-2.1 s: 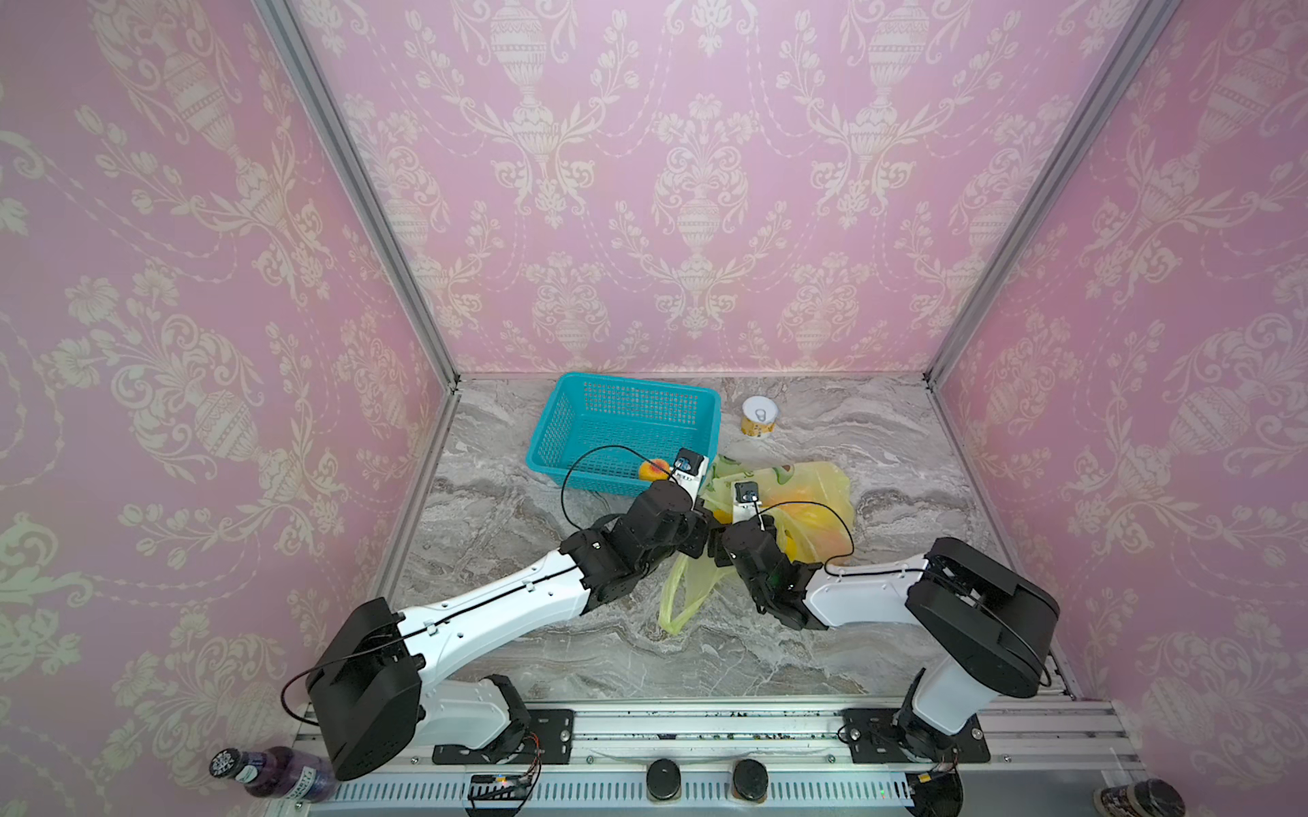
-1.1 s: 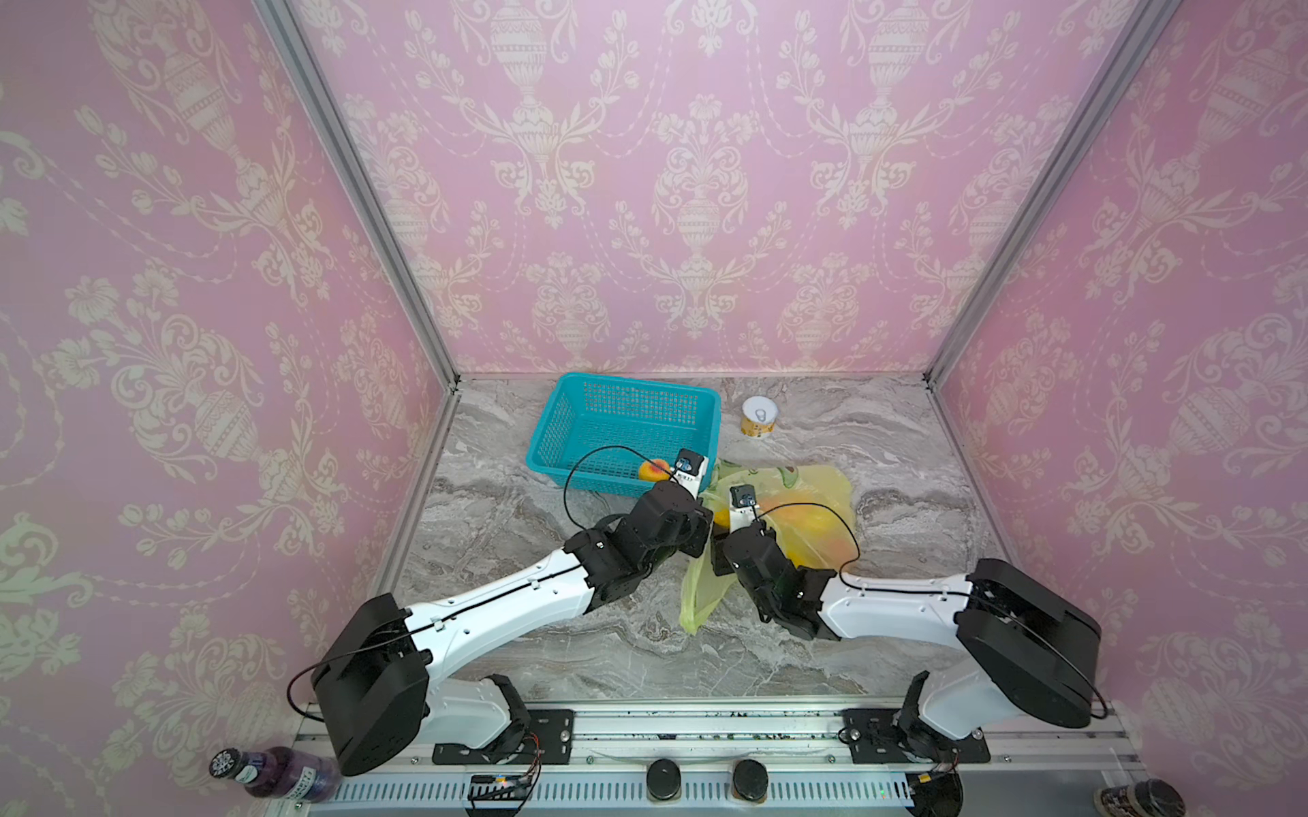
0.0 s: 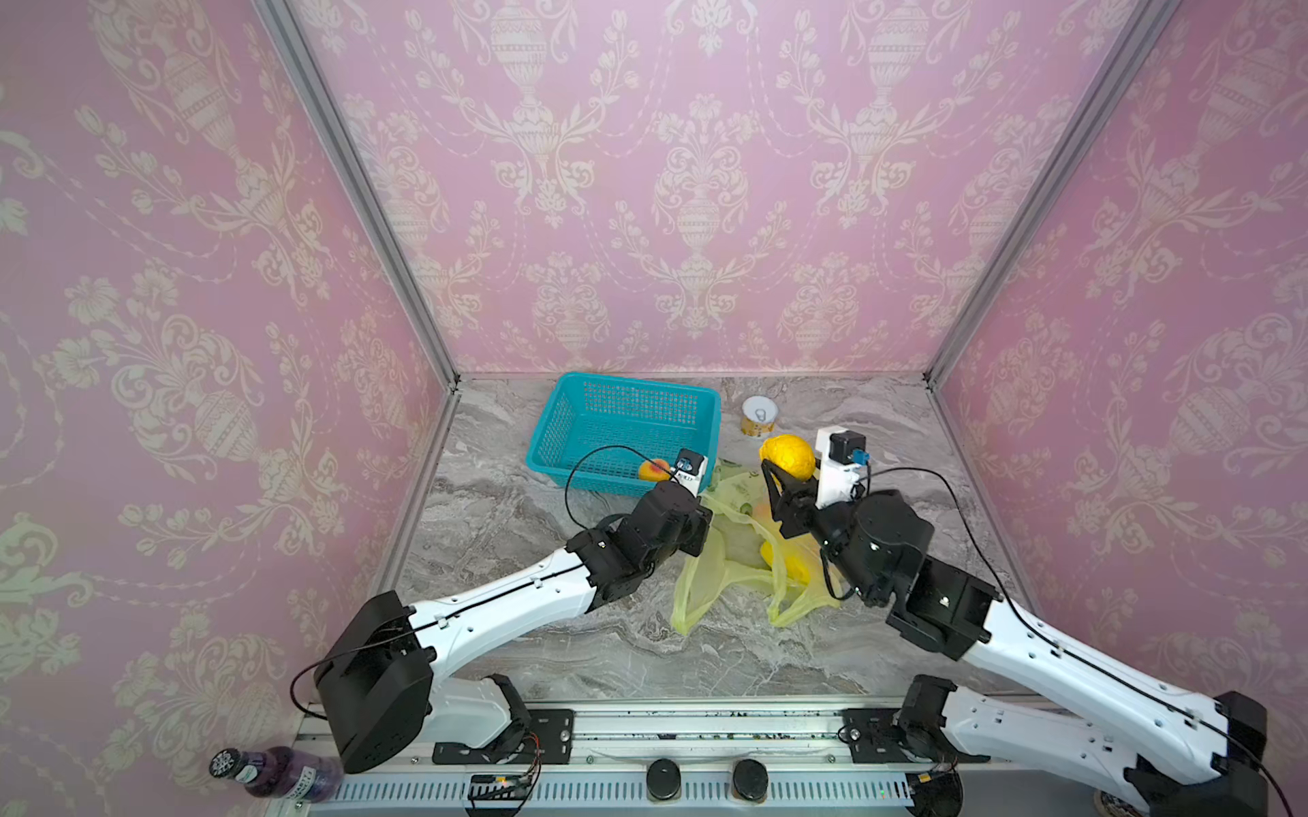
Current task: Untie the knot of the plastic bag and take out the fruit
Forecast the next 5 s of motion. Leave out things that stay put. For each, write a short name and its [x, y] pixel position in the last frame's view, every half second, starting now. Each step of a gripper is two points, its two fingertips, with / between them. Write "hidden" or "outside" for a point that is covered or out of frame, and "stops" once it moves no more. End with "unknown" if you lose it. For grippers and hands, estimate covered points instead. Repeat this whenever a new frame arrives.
yellow-green plastic bag: [760, 545] [761, 549] [762, 551] [760, 551] [770, 555] [771, 551] [774, 543] [779, 538] [780, 538] stops
round yellow-orange fruit: [787, 458] [726, 450] [676, 443] hidden hidden hidden [685, 464] stops
robot's right gripper: [764, 463]/[792, 457] [679, 445]/[703, 438] [667, 446]/[690, 440] [657, 453]/[678, 446] [656, 467]/[694, 454] [725, 486]/[765, 477] [731, 573]/[747, 564] [725, 582]/[739, 576] [755, 548]/[781, 548] [758, 553]/[805, 553] [790, 568]/[841, 572]

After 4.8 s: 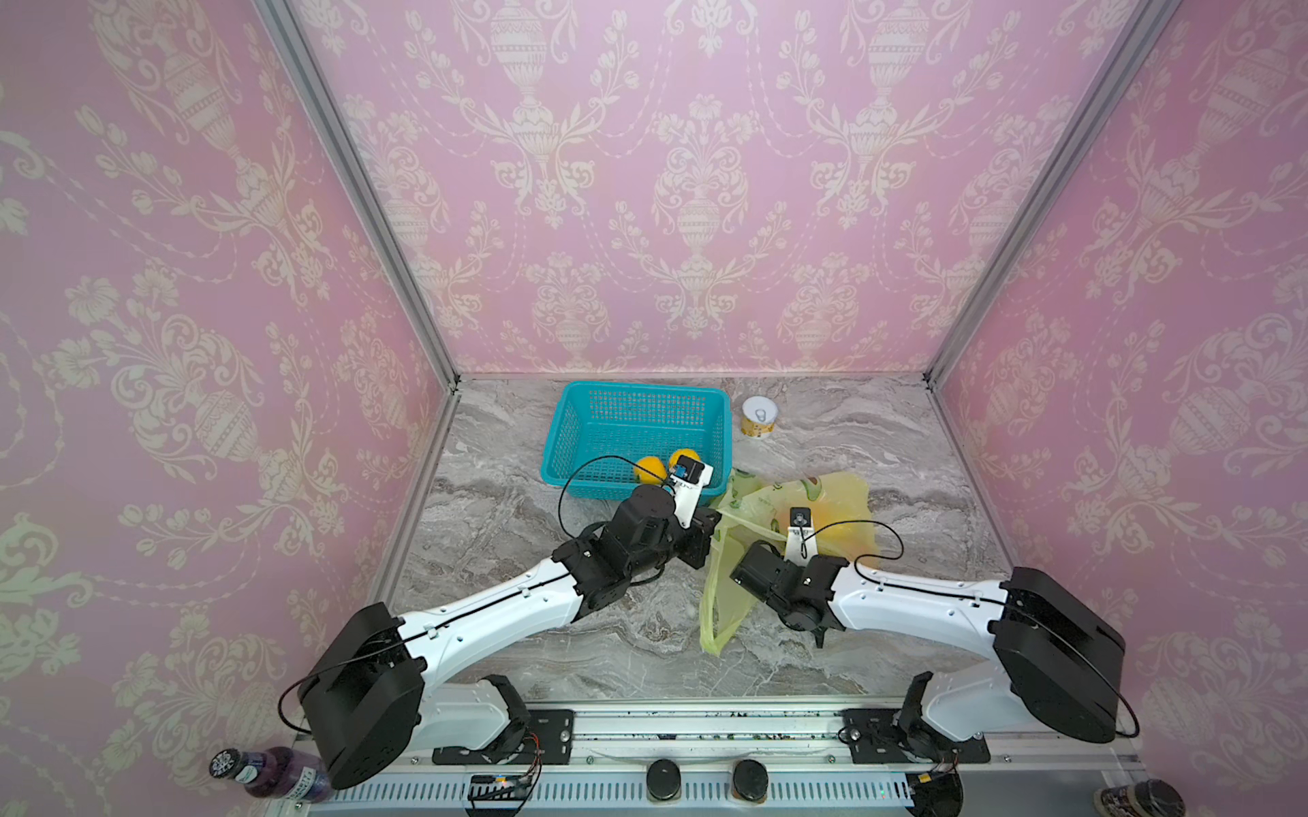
oblong yellow mango: hidden hidden hidden [764, 560] [780, 553] [749, 492] [685, 431] [668, 422] [679, 435] stops
robot's right gripper: [780, 561]/[829, 564] [789, 569]/[841, 574] [787, 568]/[808, 568] [756, 578]/[775, 573] [763, 569]/[777, 560] [751, 472]/[767, 471] [672, 419]/[687, 418] [671, 437]/[686, 435] [672, 442]/[711, 437] [758, 484]/[794, 478] [729, 598]/[750, 576]

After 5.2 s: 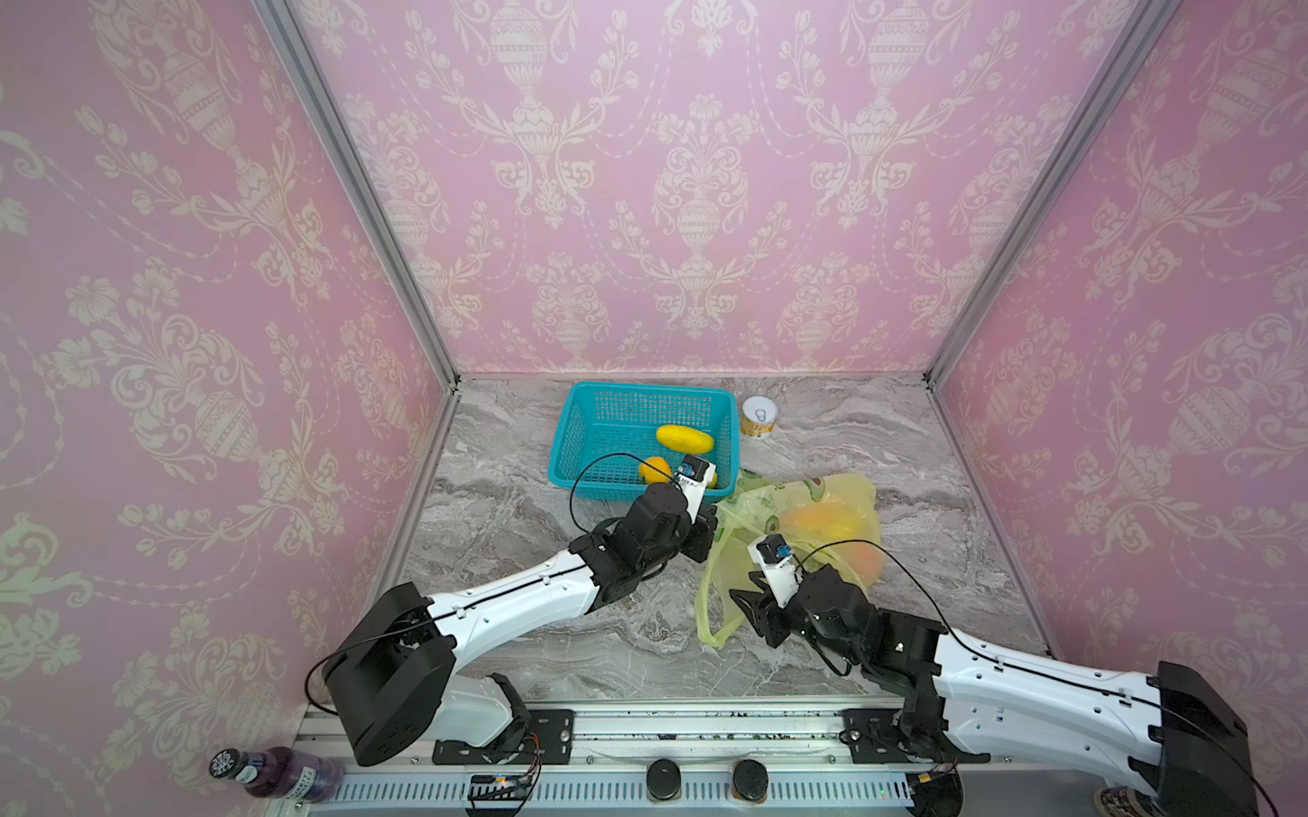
yellow-green plastic bag: [789, 547] [783, 545] [782, 546] [780, 547] [777, 546] [785, 536] [801, 517] [768, 560] [761, 574] [756, 586] [754, 590]
long ridged orange papaya: [822, 523] [822, 523] [822, 521] [822, 515] [818, 511] [802, 512] [773, 504] [748, 562] [739, 552] [725, 512] [682, 435]
round red fruit: [864, 560] [860, 560] [860, 556] hidden hidden hidden hidden hidden hidden hidden [828, 617]
small yellow fruit: [848, 529] hidden hidden hidden hidden hidden hidden hidden hidden hidden [811, 582]
robot's left gripper: [714, 509]/[715, 510] [710, 503]/[711, 503] [712, 505]/[713, 505] [711, 507]/[712, 507] [711, 508]/[712, 509] [712, 509]/[713, 509] [733, 465]/[734, 465] [690, 504]/[691, 505] [670, 540]/[671, 540] stops
robot's right gripper: [730, 593]/[748, 577] [743, 553]/[776, 545] [764, 533]/[809, 537] [787, 532]/[823, 537] [790, 527]/[812, 530] [786, 526]/[801, 529] [760, 507]/[775, 508] [743, 587]/[754, 582] [737, 614]/[744, 607] [731, 530]/[742, 524] [667, 435]/[680, 435]

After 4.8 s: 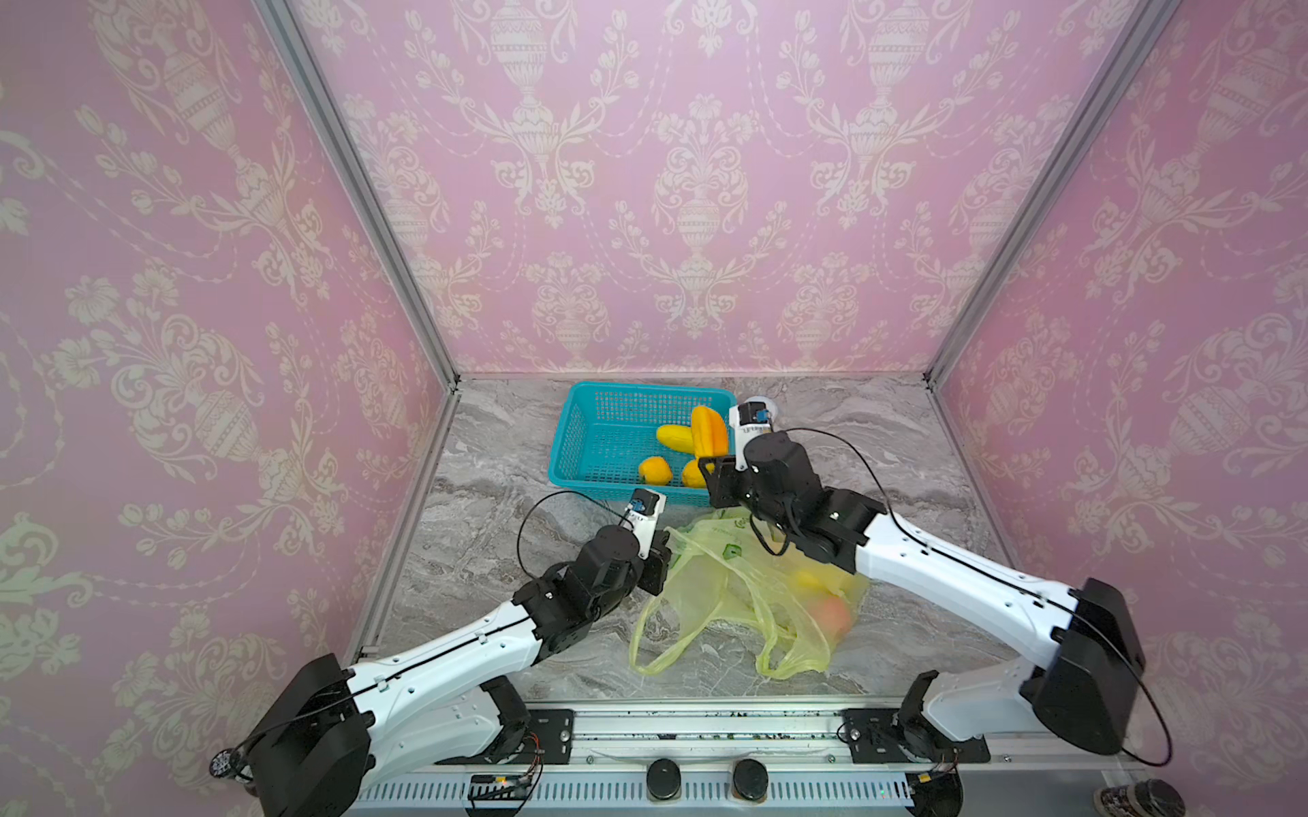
yellow-green plastic bag: [754, 590] [754, 590] [754, 590] [755, 587] [770, 574] [767, 572] [764, 572] [764, 570] [775, 560] stops
long ridged orange papaya: [709, 437] [645, 435] [631, 459] [617, 458] stops
robot's left gripper: [667, 535]/[668, 535] [667, 536]/[668, 536] [667, 536]/[668, 537] [670, 541]/[670, 542] [685, 513]/[686, 513] [681, 518]/[682, 518] stops
robot's right gripper: [700, 461]/[713, 460] [637, 444]/[649, 444] [633, 456]/[668, 454] [703, 531]/[725, 522] [702, 573]/[710, 568] [736, 572]/[758, 567] [772, 573]/[819, 573] [804, 583]/[860, 589] [812, 587]/[867, 598] [831, 559]/[869, 574] [821, 549]/[853, 560]

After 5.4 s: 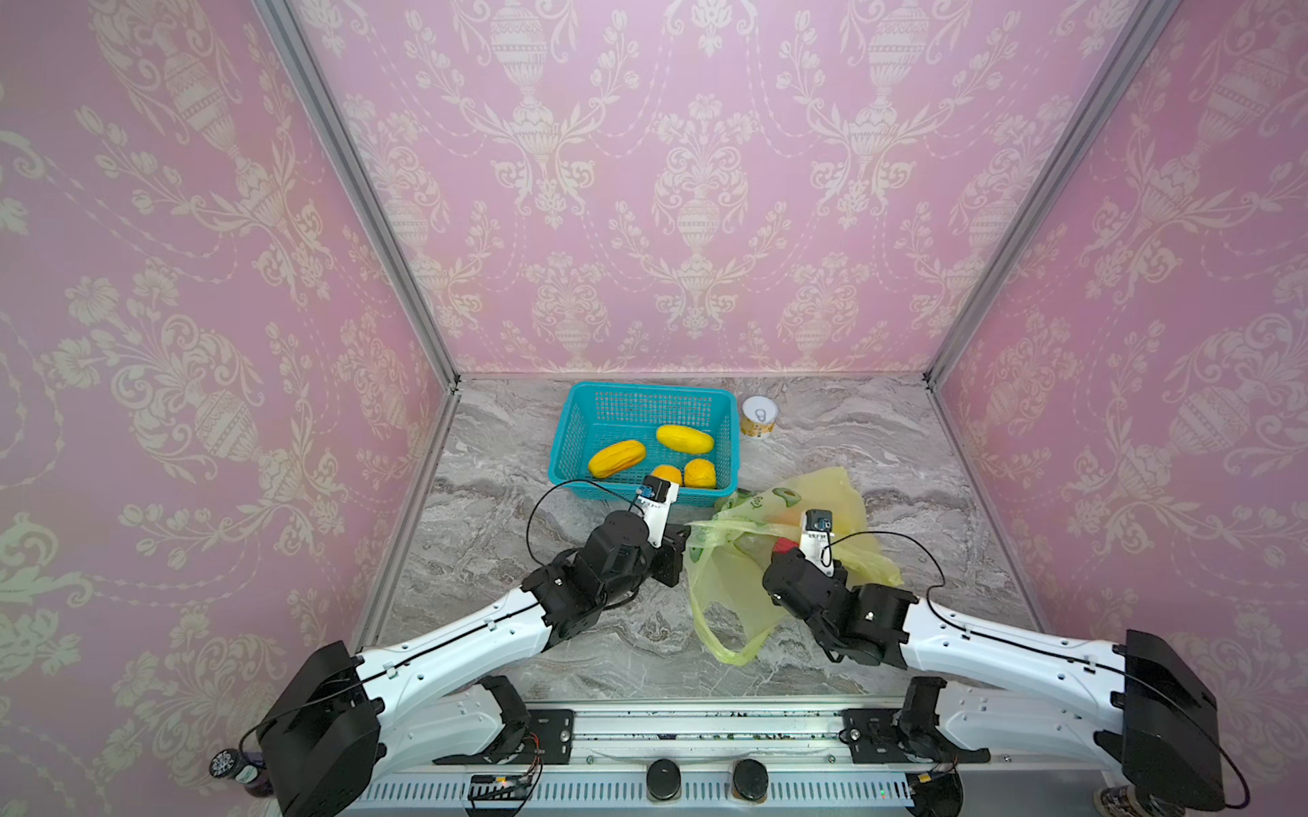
round red fruit: [787, 549] [768, 547] [739, 493] [693, 441] hidden hidden hidden [701, 458] stops
robot's right gripper: [775, 555]/[808, 558] [753, 567]/[779, 559] [731, 496]/[761, 492] [671, 441]/[700, 442] [677, 456]/[703, 457] [675, 458]/[712, 458] [719, 486]/[751, 480] [737, 582]/[755, 571] [745, 576]/[765, 569] [795, 559]/[830, 563] [797, 547]/[842, 561]

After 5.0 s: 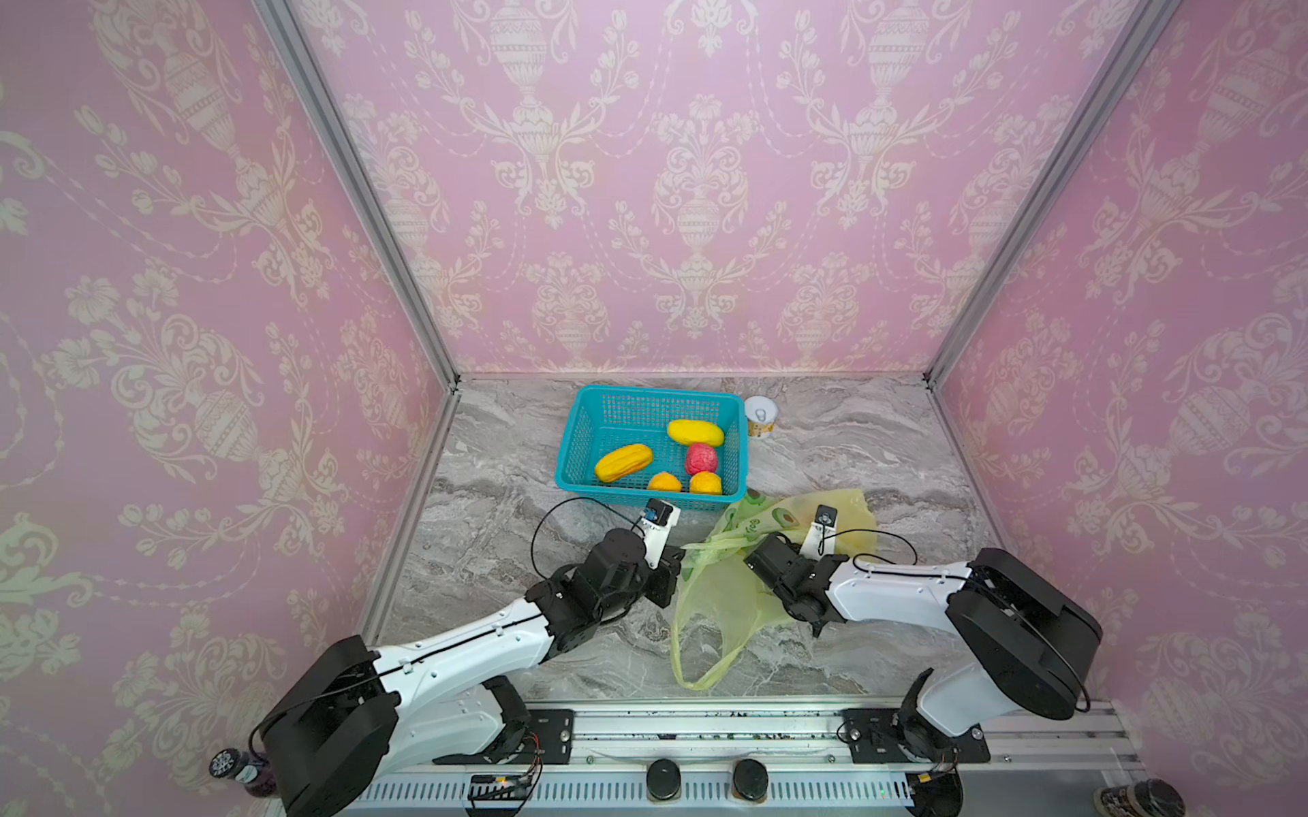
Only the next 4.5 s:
teal plastic basket: [652, 445] [652, 445] [638, 439] [638, 439] [638, 439] [638, 439] [638, 439] [636, 439] [628, 438] [621, 435]
yellow-green plastic bag: [764, 572] [759, 568] [750, 566] [752, 570] [752, 570] [755, 569] [758, 564] [758, 557] [755, 555] [748, 551]
small orange-red mango: [664, 484] [664, 484] [648, 482] [648, 482] [648, 482] [648, 482] [648, 482] [646, 482] [636, 479] [621, 474]
round yellow-orange fruit: [705, 484] [705, 484] [687, 484] [687, 484] [687, 484] [687, 484] [687, 484] [685, 484] [677, 484] [662, 482]
long ridged orange papaya: [623, 462] [623, 462] [609, 456] [609, 455] [609, 455] [609, 455] [609, 455] [608, 455] [601, 451] [593, 443]
round red fruit: [701, 458] [701, 458] [687, 458] [687, 458] [687, 458] [687, 458] [687, 458] [685, 458] [679, 457] [670, 455]
small deep-orange fruit: [791, 523] hidden [760, 525] [756, 541] [758, 539] [762, 542] [766, 532] [760, 507] [746, 530] [721, 541]
small yellow fruit: hidden hidden hidden [779, 541] hidden hidden hidden hidden hidden [740, 533]
robot's right gripper: [797, 547]/[842, 561] [798, 541]/[819, 548] [777, 541]/[794, 545] [767, 557]/[790, 559] [759, 563]/[791, 564] [771, 551]/[816, 560] [779, 530]/[811, 541] [788, 528]/[807, 535] [756, 534]/[768, 536] [723, 569]/[734, 565]

